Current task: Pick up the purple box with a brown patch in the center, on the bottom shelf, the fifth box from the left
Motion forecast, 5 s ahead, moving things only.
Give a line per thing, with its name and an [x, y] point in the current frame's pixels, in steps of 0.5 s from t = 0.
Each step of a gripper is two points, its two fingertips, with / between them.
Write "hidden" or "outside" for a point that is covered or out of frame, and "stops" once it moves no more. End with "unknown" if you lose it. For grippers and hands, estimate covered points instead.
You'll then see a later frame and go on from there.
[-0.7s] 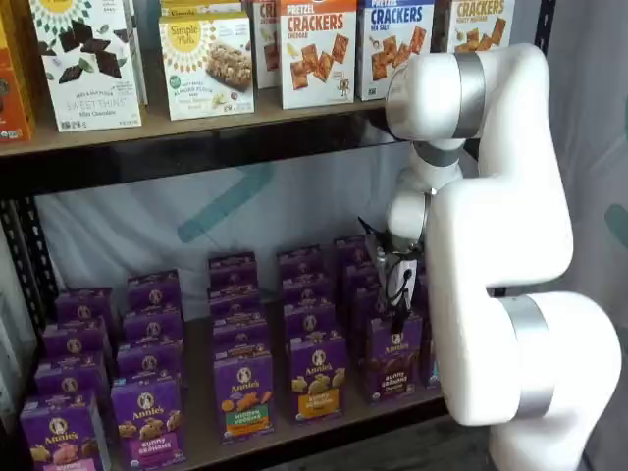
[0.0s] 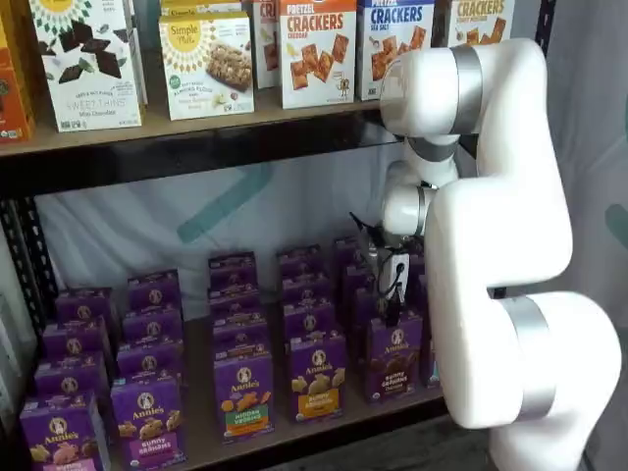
gripper: [391, 326]/[386, 309] [394, 332]/[388, 314] [397, 337]/[390, 320] [399, 343]/[391, 326] [401, 349]/[392, 331] [399, 350]/[394, 335] stops

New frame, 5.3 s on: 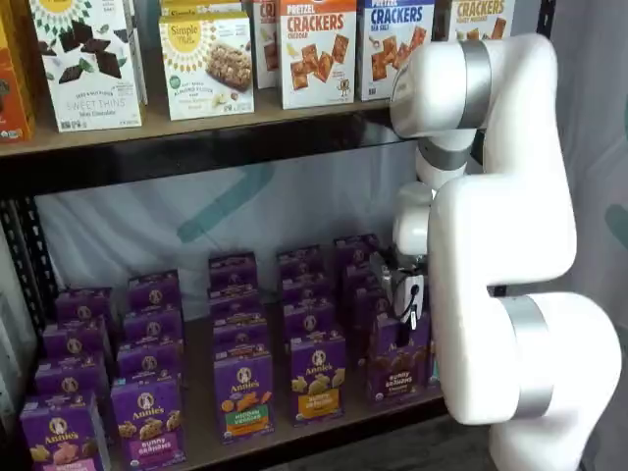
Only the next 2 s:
purple chocolate Bunny Grahams box: [398, 357] [400, 356] [402, 352] [405, 341] [407, 333]
gripper: [402, 345]/[398, 338] [404, 345]/[400, 336] [406, 342]/[402, 333] [411, 329]/[407, 320] [415, 318]/[410, 310]

